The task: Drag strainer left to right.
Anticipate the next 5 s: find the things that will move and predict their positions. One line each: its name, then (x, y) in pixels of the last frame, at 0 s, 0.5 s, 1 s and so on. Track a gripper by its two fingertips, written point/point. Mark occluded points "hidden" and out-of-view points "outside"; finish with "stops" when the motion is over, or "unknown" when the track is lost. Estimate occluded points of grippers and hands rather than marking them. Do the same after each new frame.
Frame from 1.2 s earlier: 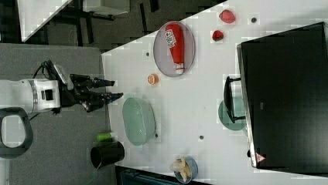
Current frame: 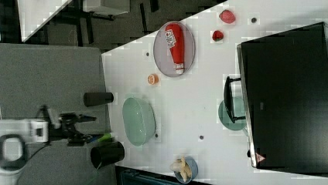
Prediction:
green oval strainer: (138, 121) (138, 121) (138, 121) (138, 121) (140, 120) (143, 119) (151, 117) (163, 114) (175, 111) (184, 109) (188, 109)
black robot gripper: (96, 119)/(103, 135) (111, 116)/(117, 134) (126, 114)/(131, 132) (141, 111)/(144, 130) (143, 108)/(146, 129) (146, 107)/(149, 128) (155, 106)/(158, 128) (168, 102)/(171, 125) (182, 98)/(184, 122) (189, 96)/(191, 121) (182, 98)/(188, 121)

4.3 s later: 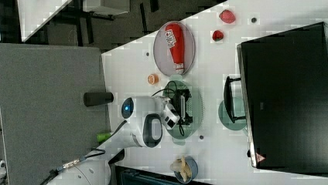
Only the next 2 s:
green oval strainer: (182, 109) (187, 109) (191, 109) stops
black robot gripper: (191, 95)/(193, 121) (185, 97)/(189, 121) (179, 99)/(186, 121) (158, 105)/(166, 126) (117, 114)/(128, 140)

